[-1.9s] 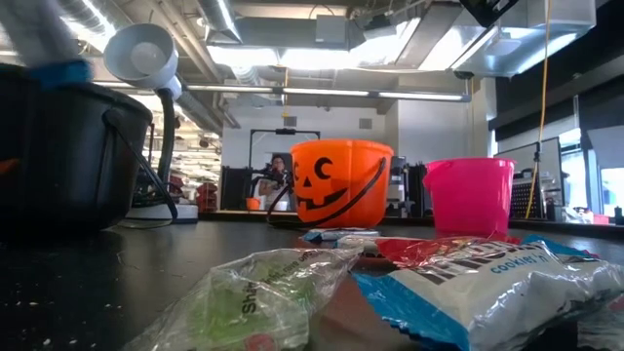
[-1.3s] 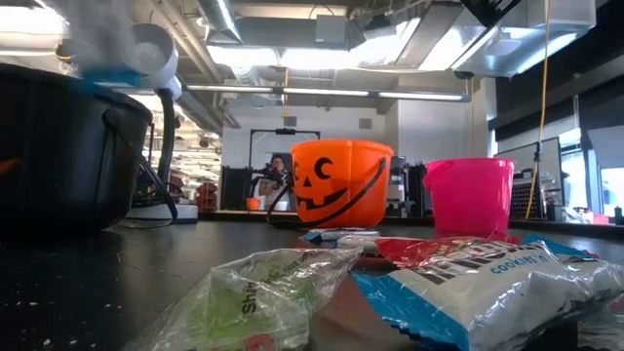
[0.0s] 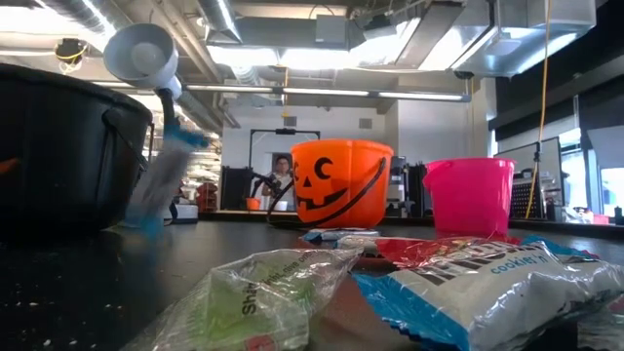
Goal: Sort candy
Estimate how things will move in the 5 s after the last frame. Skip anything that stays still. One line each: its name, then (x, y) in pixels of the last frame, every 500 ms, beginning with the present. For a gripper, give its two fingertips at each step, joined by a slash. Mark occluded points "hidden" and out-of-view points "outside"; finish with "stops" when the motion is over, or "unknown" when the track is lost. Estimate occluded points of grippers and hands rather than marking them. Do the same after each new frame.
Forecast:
white and blue candy bar: (164, 181) (210, 241) stops

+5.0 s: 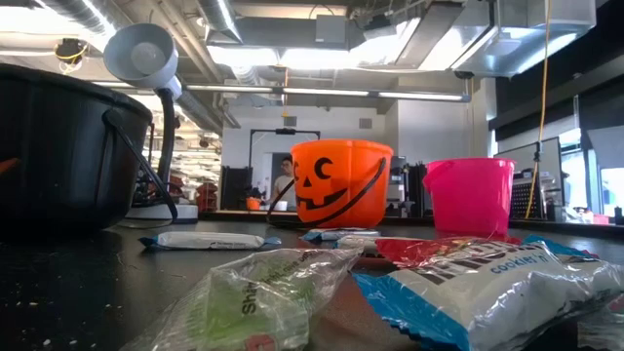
white and blue candy bar: (210, 241) (210, 241) (210, 241) (209, 241) (199, 241) (205, 194) (237, 75) (170, 2) (123, 12) (102, 60) hidden
left gripper: outside (220, 31)/(232, 35) (248, 181)/(263, 175) (275, 224)/(283, 218) (265, 241)/(265, 235) (262, 200)/(255, 194) (268, 70)/(260, 67) outside (127, 0)/(117, 0) (120, 52)/(107, 51) (117, 59)/(90, 41)

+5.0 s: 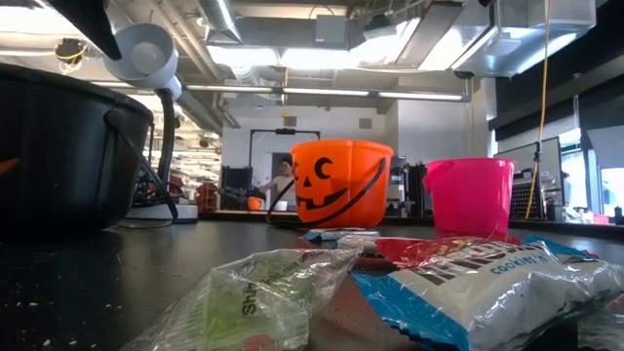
left gripper: (117, 59)/(90, 41) outside outside outside outside outside outside outside (264, 27)/(324, 31) (271, 25)/(330, 17) (277, 24)/(335, 3)

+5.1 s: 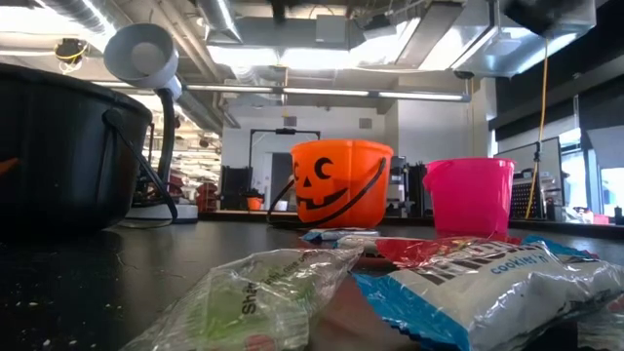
red candy packet: hidden hidden hidden hidden hidden hidden (453, 97) (357, 102) (342, 114) hidden hidden
right gripper: outside outside outside outside outside outside (451, 85)/(458, 90) (359, 96)/(364, 100) (347, 98)/(352, 103) (364, 57)/(372, 68) (419, 82)/(430, 86)

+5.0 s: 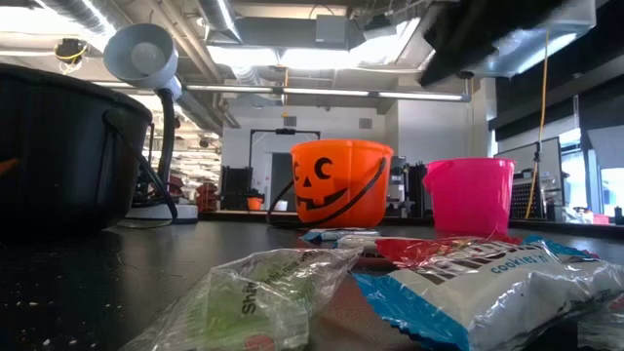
red candy packet: (447, 253) (447, 253) (461, 243) (466, 206) (453, 146) (380, 36) (355, 83) hidden hidden hidden hidden
right gripper: (419, 82)/(430, 86) (475, 207)/(551, 211) (495, 249)/(552, 259) (499, 213)/(529, 221) (482, 156)/(491, 162) (397, 51)/(402, 56) (366, 84)/(370, 91) (367, 57)/(369, 72) (397, 48)/(417, 64) outside outside

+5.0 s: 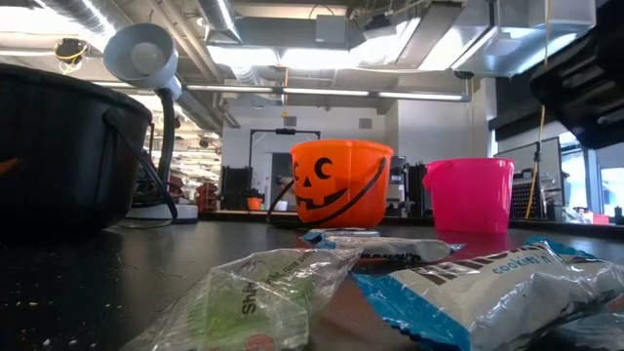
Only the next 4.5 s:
green candy in clear wrapper: (614, 325) (614, 317) (605, 246) (577, 76) hidden (386, 39) (453, 99) hidden hidden hidden
Hershey's cookies 'n' creme bar: (495, 291) (495, 291) (489, 292) (473, 292) stops
right gripper: outside outside outside outside outside (381, 59)/(388, 65) (451, 105)/(457, 109) (464, 116)/(474, 121) (444, 88)/(469, 105) (421, 54)/(462, 84)

